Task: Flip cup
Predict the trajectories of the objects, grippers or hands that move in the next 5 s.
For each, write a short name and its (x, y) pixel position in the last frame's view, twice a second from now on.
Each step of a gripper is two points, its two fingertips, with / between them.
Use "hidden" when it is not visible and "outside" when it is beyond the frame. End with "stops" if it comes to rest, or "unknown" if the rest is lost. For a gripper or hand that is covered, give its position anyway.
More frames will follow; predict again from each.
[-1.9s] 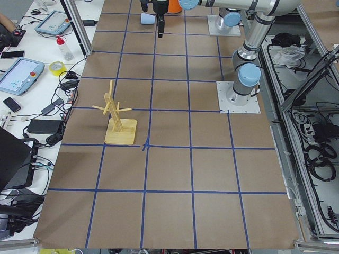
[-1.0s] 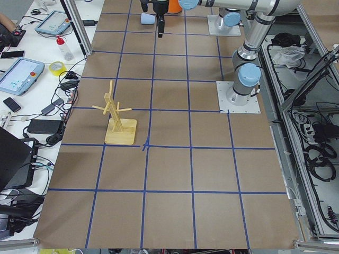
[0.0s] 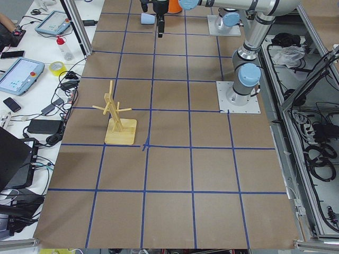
robot's right gripper: outside (142, 3)/outside (141, 14)/(143, 7) (143, 20)/(145, 14) (144, 23)/(145, 17) (144, 25)/(146, 19) (144, 27)/(145, 21) (145, 27)/(146, 21) (145, 26)/(146, 23) (146, 25)/(146, 23) (145, 23)/(145, 21)

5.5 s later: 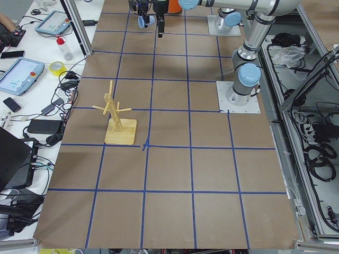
light blue cup: (146, 21) (147, 32) (148, 42) (149, 49) (150, 52) (152, 55) stops
robot's left gripper: (160, 38)/(158, 28) (160, 38)/(158, 28) (160, 38)/(158, 28) (160, 38)/(158, 28) (160, 38)/(158, 28) (160, 38)/(158, 28) (160, 38)/(158, 28) (160, 38)/(158, 28) (160, 38)/(158, 28) (154, 43)/(152, 31) (146, 51)/(143, 37)
robot's right gripper: (145, 28)/(143, 26) (147, 37)/(144, 36) (150, 48)/(147, 47) (151, 56)/(148, 56) (152, 59)/(149, 59) (153, 61)/(150, 61) (154, 63)/(151, 62) (155, 63)/(151, 63) (159, 62)/(147, 61) (159, 59)/(147, 58) (159, 50)/(147, 49)

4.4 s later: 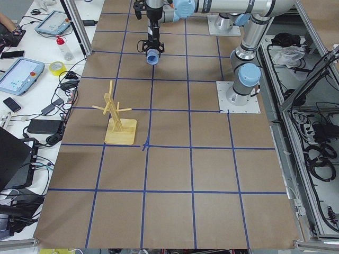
light blue cup: (153, 57) (153, 57) (153, 57) (153, 57) (153, 57) (153, 57) (152, 57) (145, 57) (124, 59) (124, 68) (124, 77)
robot's left gripper: (155, 42)/(153, 31) (147, 50)/(144, 37) (143, 59)/(140, 45) (145, 64)/(142, 51) (150, 57)/(148, 44) (155, 57)/(152, 45) (152, 54)/(152, 50) (140, 50)/(139, 49) (125, 55)/(125, 54) (124, 75)/(124, 74) (125, 82)/(126, 81)
robot's right gripper: (159, 60)/(147, 59) (159, 52)/(147, 51) (158, 30)/(146, 28) (160, 14)/(149, 11) (163, 4)/outside outside outside outside outside outside outside

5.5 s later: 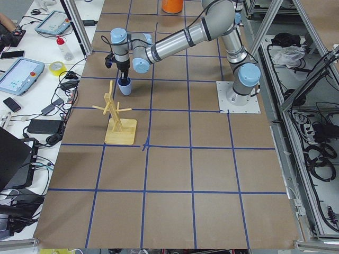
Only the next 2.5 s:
robot's left gripper: (128, 85)/(128, 83) (127, 78)/(129, 70) (133, 52)/(136, 43) (151, 44)/(154, 35) (152, 36)/(154, 26) (154, 34)/(156, 24)

